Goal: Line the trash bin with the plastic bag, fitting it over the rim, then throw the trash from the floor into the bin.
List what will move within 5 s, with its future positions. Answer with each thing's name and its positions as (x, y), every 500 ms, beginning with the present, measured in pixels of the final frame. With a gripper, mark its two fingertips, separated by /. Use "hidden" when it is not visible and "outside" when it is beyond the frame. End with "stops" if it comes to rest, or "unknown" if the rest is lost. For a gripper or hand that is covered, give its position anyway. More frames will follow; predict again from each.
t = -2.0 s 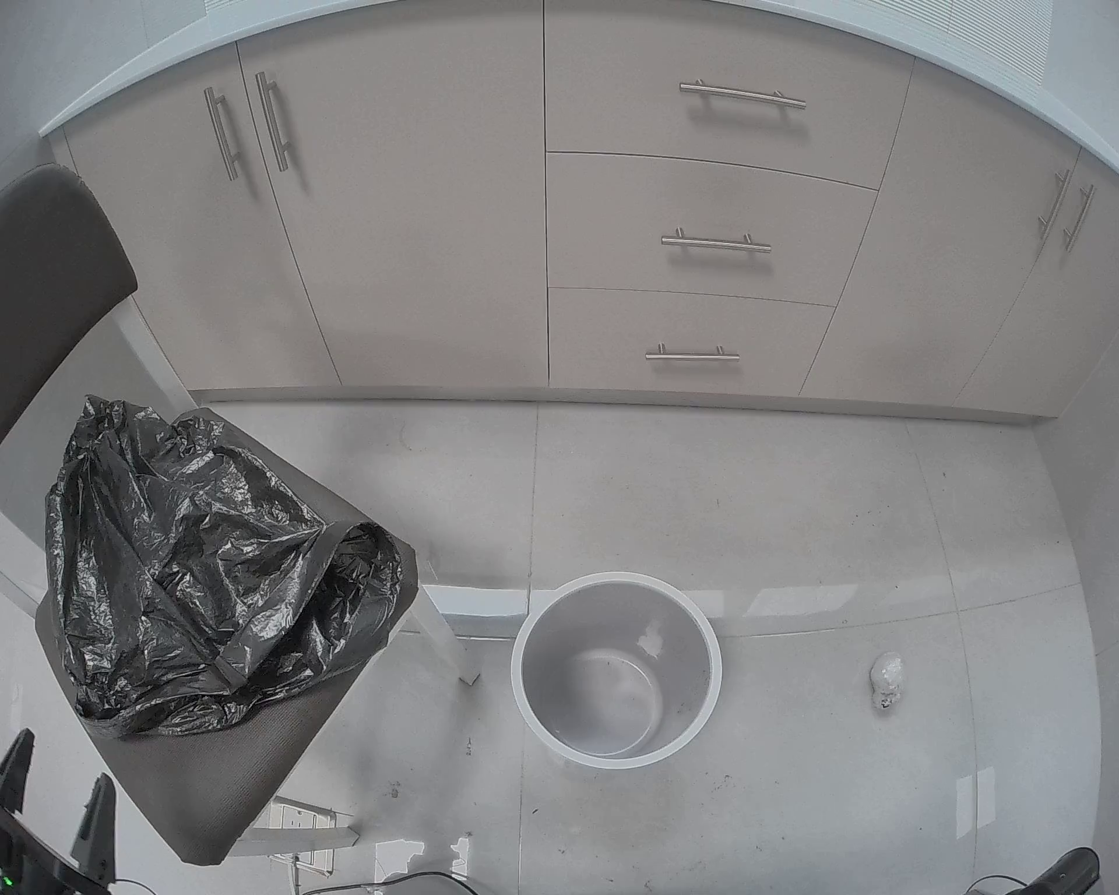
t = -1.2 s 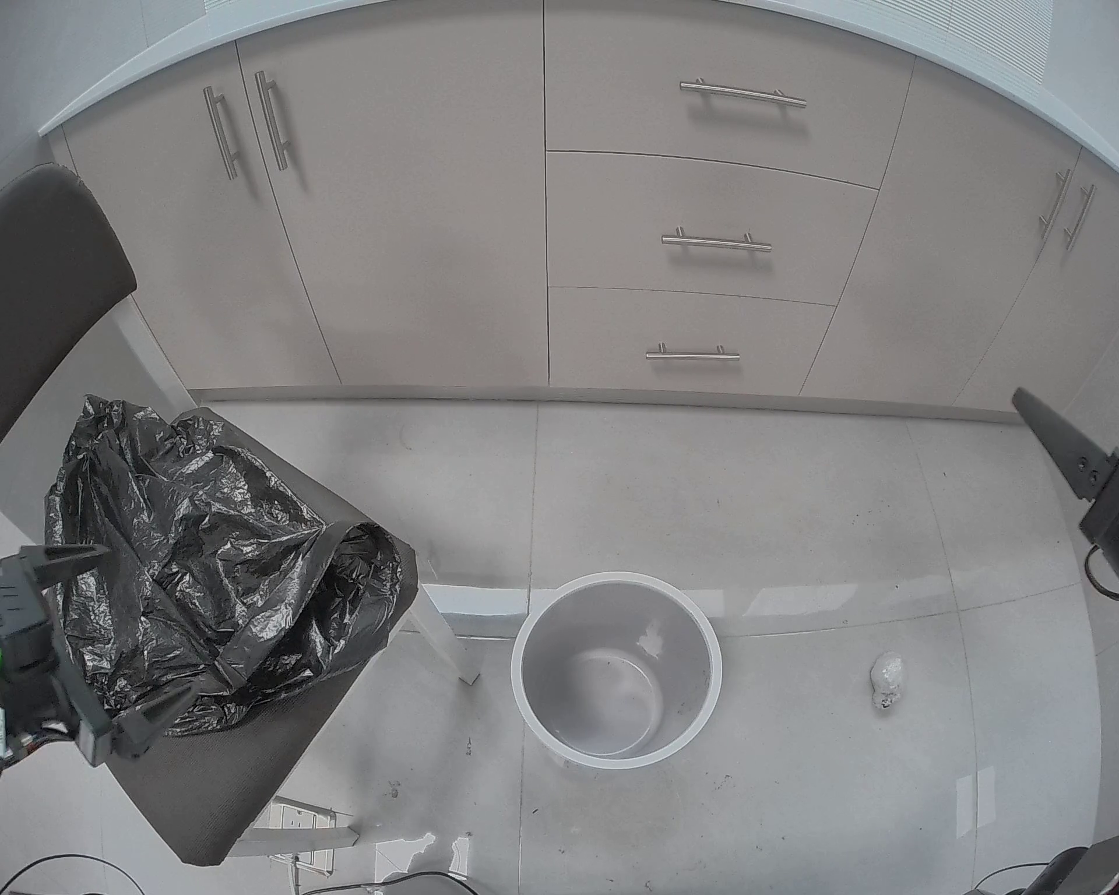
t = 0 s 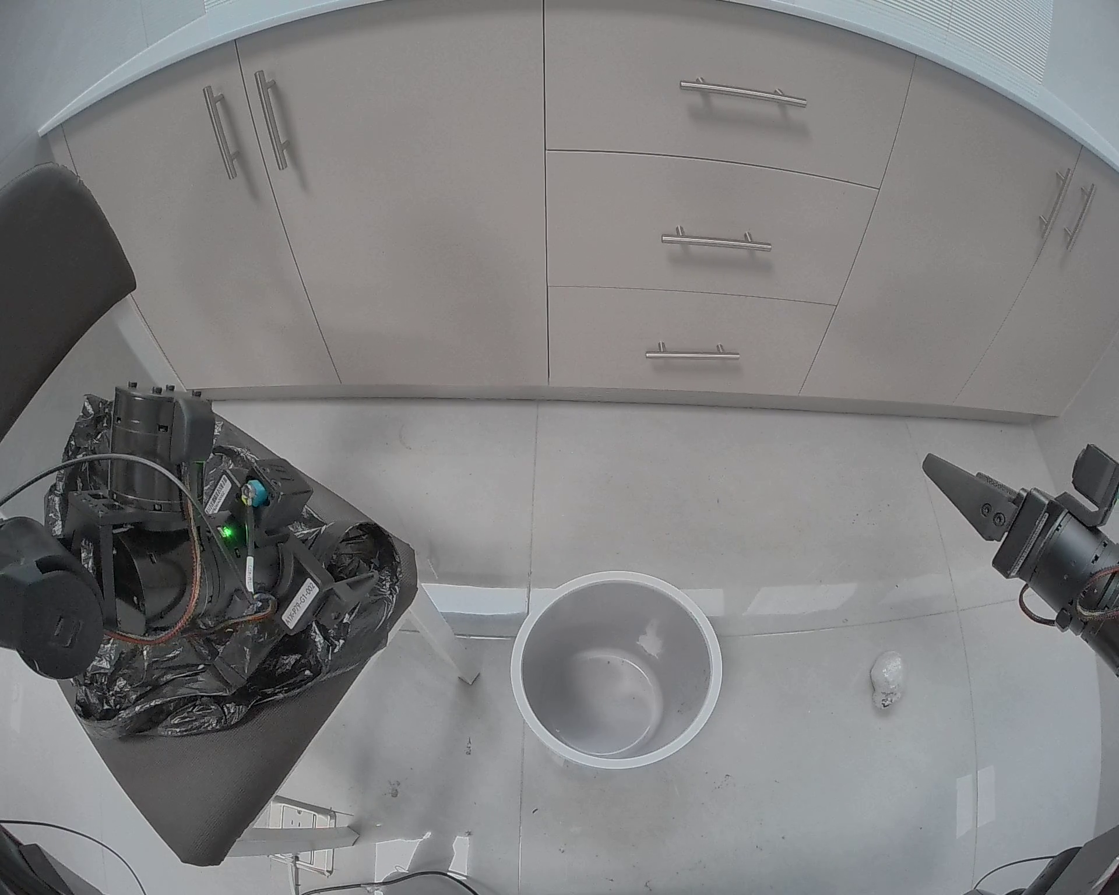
black plastic bag: (203, 573) (203, 573) (201, 568) (235, 536) (351, 465) (486, 378) (541, 359) (537, 351) (540, 364) (591, 409) (646, 482)
robot's left gripper: (293, 491)/(371, 576) (292, 504)/(365, 591) (322, 546)/(325, 551) (328, 463)/(332, 465) (416, 264)/(420, 260) (487, 152)/(491, 146) (528, 173)/(532, 168) (529, 172)/(533, 166) (531, 172)/(536, 166) (568, 240)/(572, 234) (621, 369)/(624, 363)
robot's right gripper: (934, 458)/(982, 476) (933, 458)/(982, 477) (931, 476)/(980, 491) (928, 489)/(977, 501) (854, 443)/(915, 451) (624, 514)/(724, 488) (607, 536)/(707, 510) (573, 539)/(674, 518) (607, 549)/(632, 544) (642, 558)/(646, 557) (668, 616)/(671, 615)

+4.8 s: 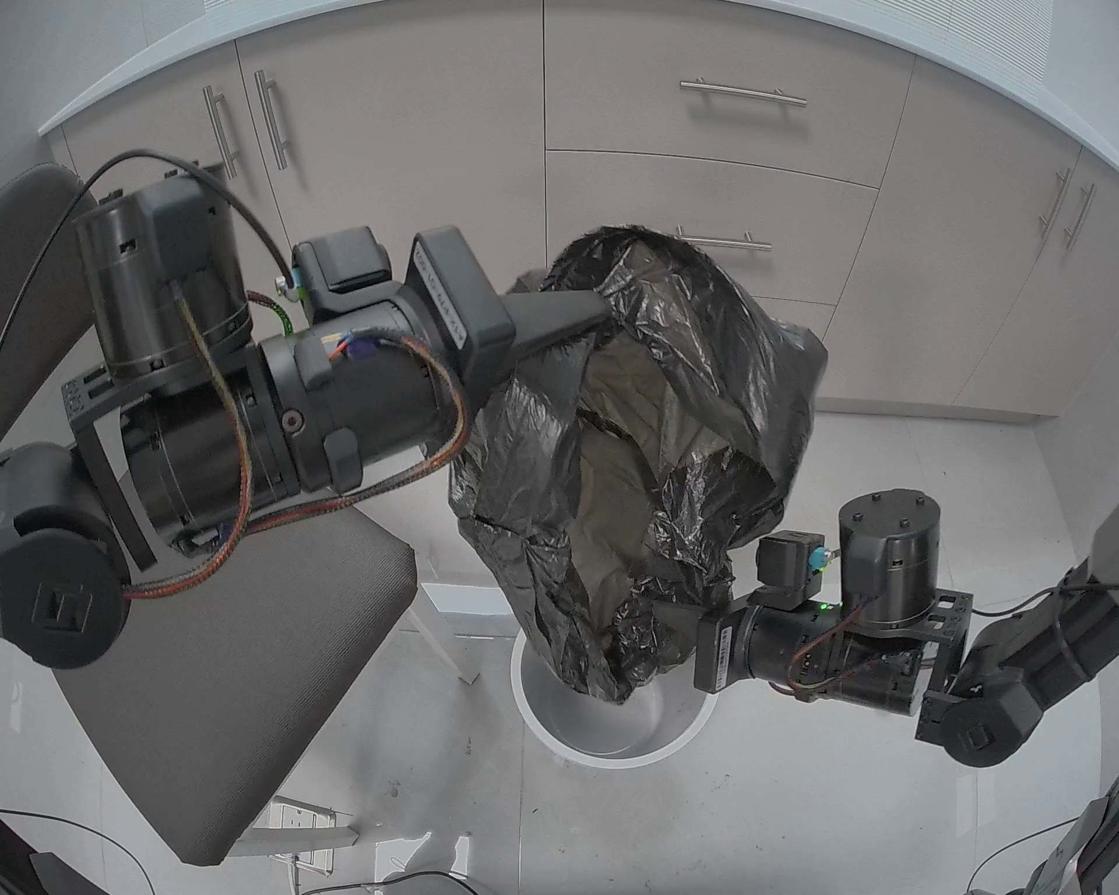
black plastic bag: (633, 451) (664, 530) (680, 609) (701, 672) (709, 693) (682, 696) (662, 706) (643, 714) (622, 703) (614, 687) (607, 677)
robot's left gripper: (597, 313)/(601, 307) (621, 419)/(624, 413) (650, 520)/(653, 515) (674, 616)/(678, 613) (707, 650)/(710, 647) (681, 671)/(684, 668) (654, 685)/(657, 682) (624, 699)/(627, 696) (607, 707)/(610, 704) (597, 700)/(600, 698) (596, 696)/(599, 693)
robot's right gripper: (661, 601)/(665, 600) (677, 653)/(680, 652) (686, 734)/(689, 732) (735, 803)/(738, 802) (734, 792)/(737, 791) (691, 802)/(694, 800) (684, 821)/(688, 820) (663, 844)/(666, 843) (651, 865)/(655, 864) (662, 844)/(666, 843) (636, 838)/(725, 801)

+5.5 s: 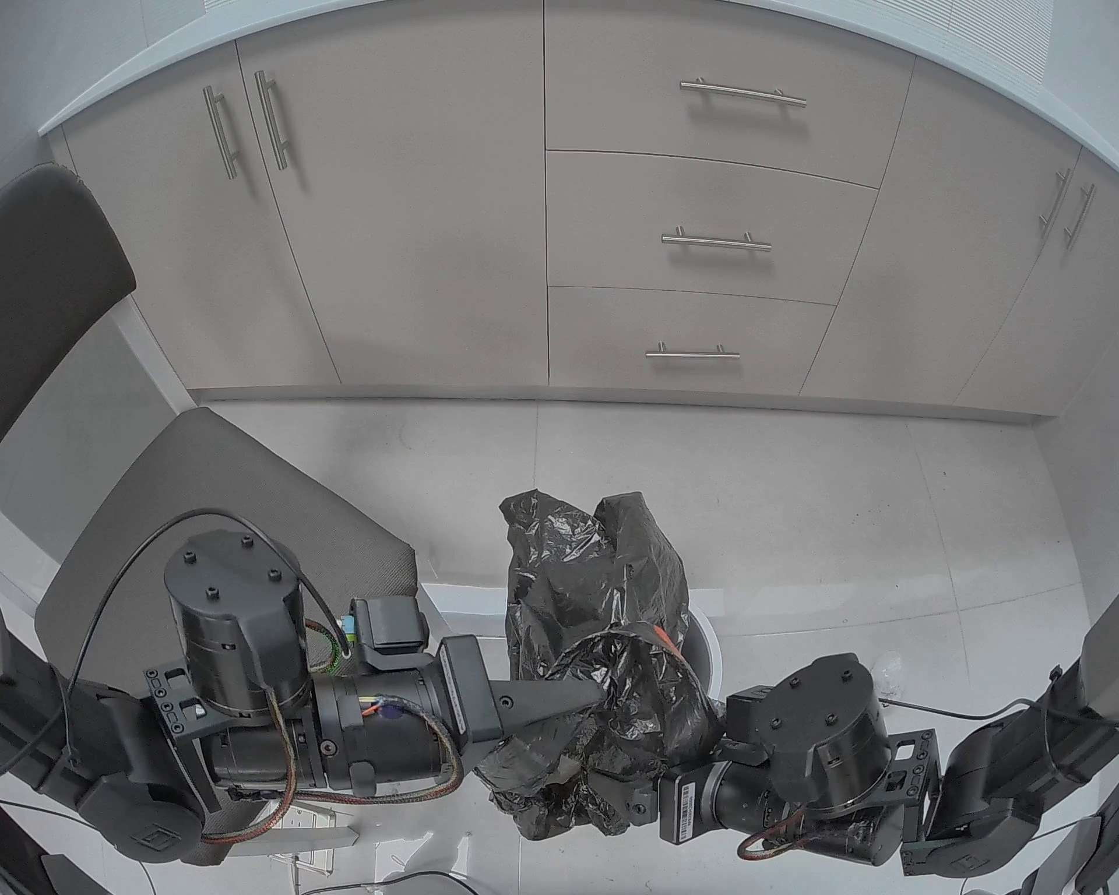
black plastic bag: (598, 668) (601, 669) (605, 669) (610, 671) (610, 692) (610, 689) (610, 685) (605, 669) (599, 662) (590, 655) (589, 651)
robot's left gripper: (596, 696)/(598, 694) (595, 698)/(598, 695) (596, 699)/(599, 696) (597, 707)/(599, 705) (587, 759)/(590, 757) (583, 773)/(586, 771) (597, 731)/(600, 729) (590, 685)/(593, 682) (585, 669)/(587, 665) stops
robot's right gripper: (597, 770)/(697, 739) (658, 742)/(665, 739) (657, 765)/(661, 764) (670, 741)/(673, 742) (676, 811)/(679, 812) (683, 833)/(686, 833) (692, 820)/(750, 806) (629, 772)/(712, 754) (621, 795)/(710, 772) (587, 763)/(683, 736) (583, 758)/(680, 726)

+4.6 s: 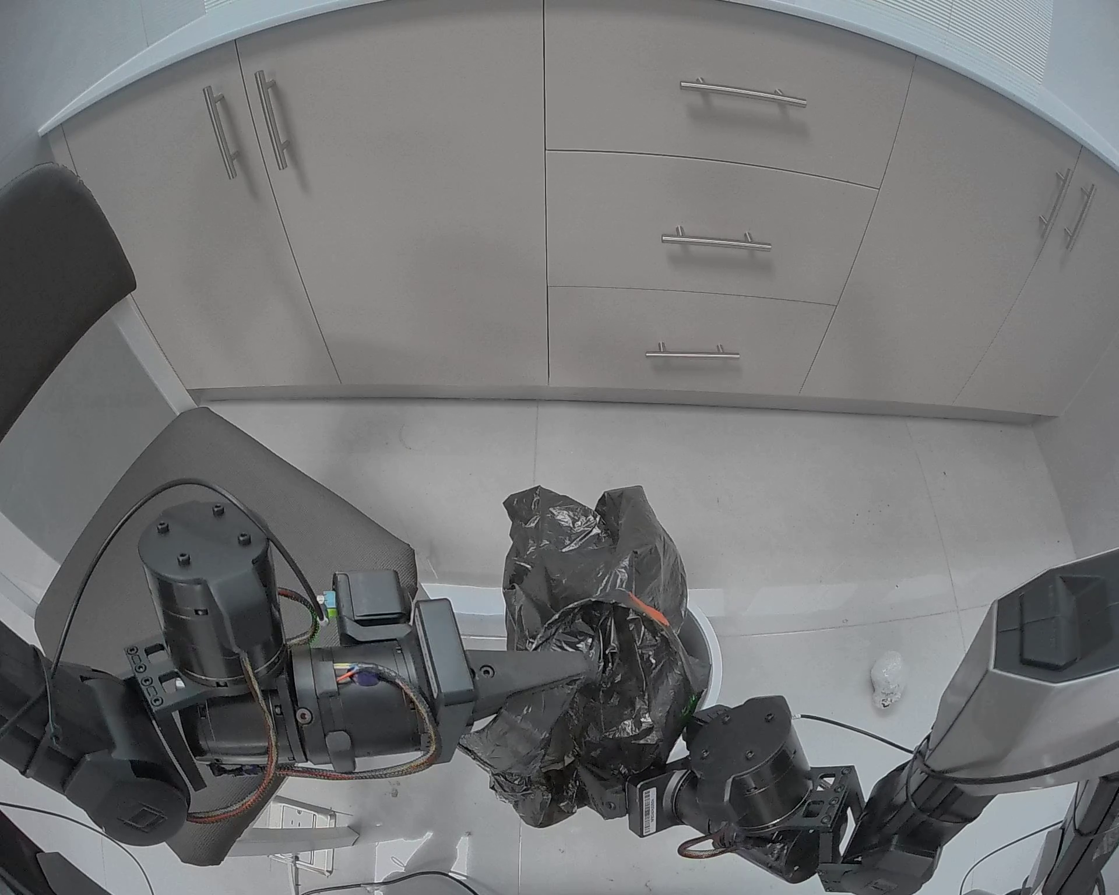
black plastic bag: (587, 654) (589, 650) (601, 663) (613, 676) (624, 689) (641, 725) (641, 730) (624, 700) (619, 689) (622, 682) (628, 683)
robot's left gripper: (584, 668)/(586, 665) (584, 669)/(586, 666) (583, 669)/(586, 666) (585, 672)/(587, 669) (587, 667)/(589, 664) (582, 717)/(585, 715) (614, 757)/(617, 755) (576, 686)/(579, 683) (549, 648)/(551, 645) (567, 623)/(569, 620) (560, 646)/(562, 644)
robot's right gripper: (589, 762)/(686, 732) (580, 759)/(677, 726) (633, 738)/(639, 736) (641, 747)/(645, 745) (702, 767)/(703, 766) (704, 840)/(705, 838) (680, 818)/(681, 816) (652, 747)/(653, 746) (661, 707)/(662, 707) (691, 703)/(692, 703) (706, 712)/(709, 710)

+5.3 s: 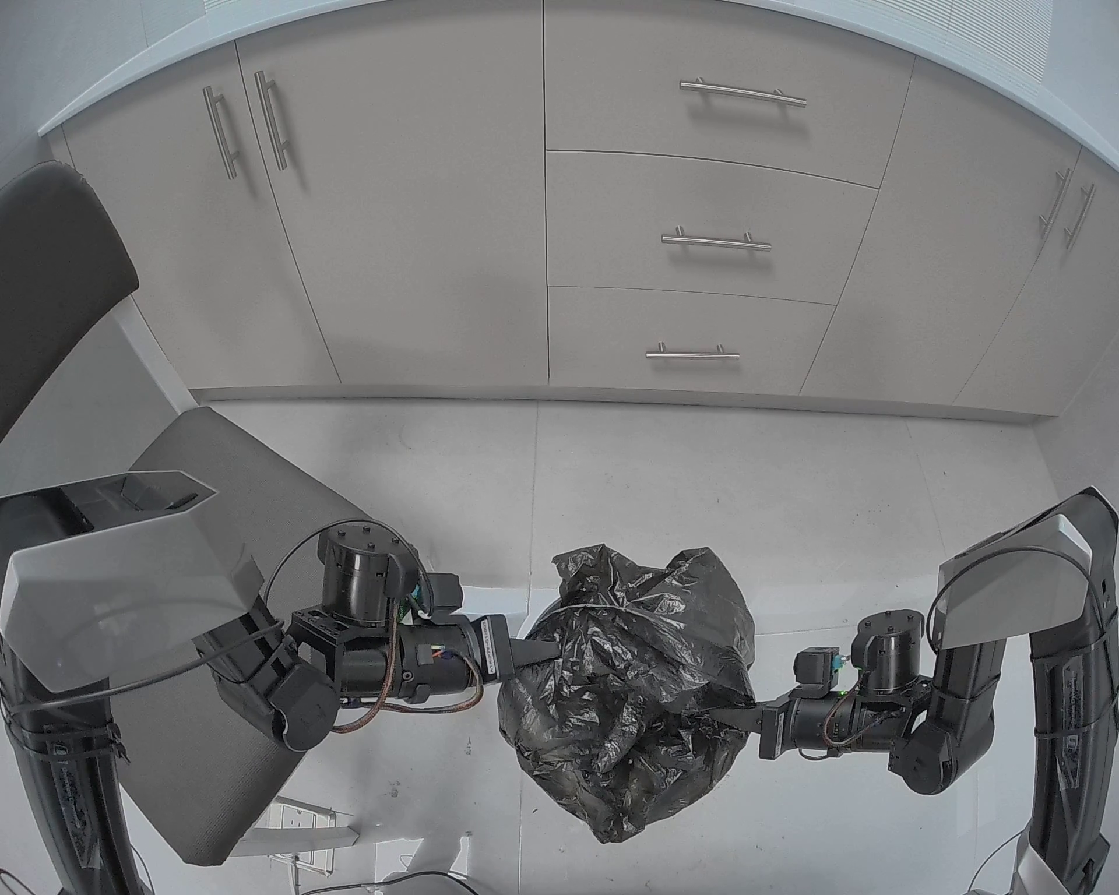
black plastic bag: (628, 685) (617, 684) (605, 684) (600, 682) (597, 679) stops
robot's left gripper: (548, 651)/(551, 650) (514, 614)/(517, 614) (481, 616)/(484, 617) (478, 633)/(482, 634) (459, 609)/(462, 610) (479, 603)/(483, 604) (475, 591)/(478, 593) stops
robot's right gripper: (716, 712)/(718, 711) (740, 680)/(743, 679) (737, 671)/(740, 670) (734, 670)/(737, 669) (742, 655)/(745, 654) (733, 674)/(737, 673) (707, 710)/(753, 679) (678, 673)/(750, 637) (692, 606)/(766, 580) (722, 591)/(726, 590) (689, 590)/(692, 589)

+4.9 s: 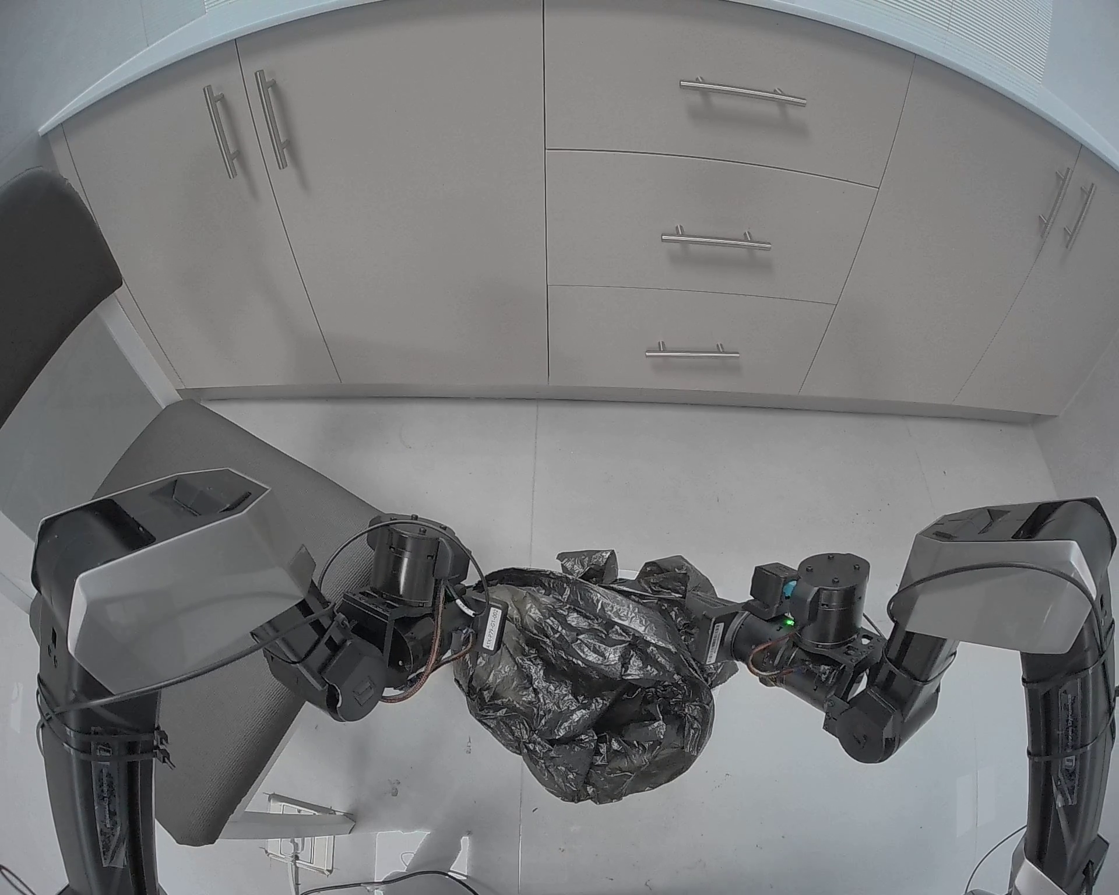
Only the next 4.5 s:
robot's right gripper: (692, 595)/(695, 594) (678, 613)/(681, 613) (662, 622)/(666, 622) (645, 618)/(649, 617) (657, 610)/(660, 609) (696, 618)/(700, 617) (654, 654)/(715, 623) (663, 672)/(740, 634) (677, 650)/(754, 615) (702, 648)/(781, 614)

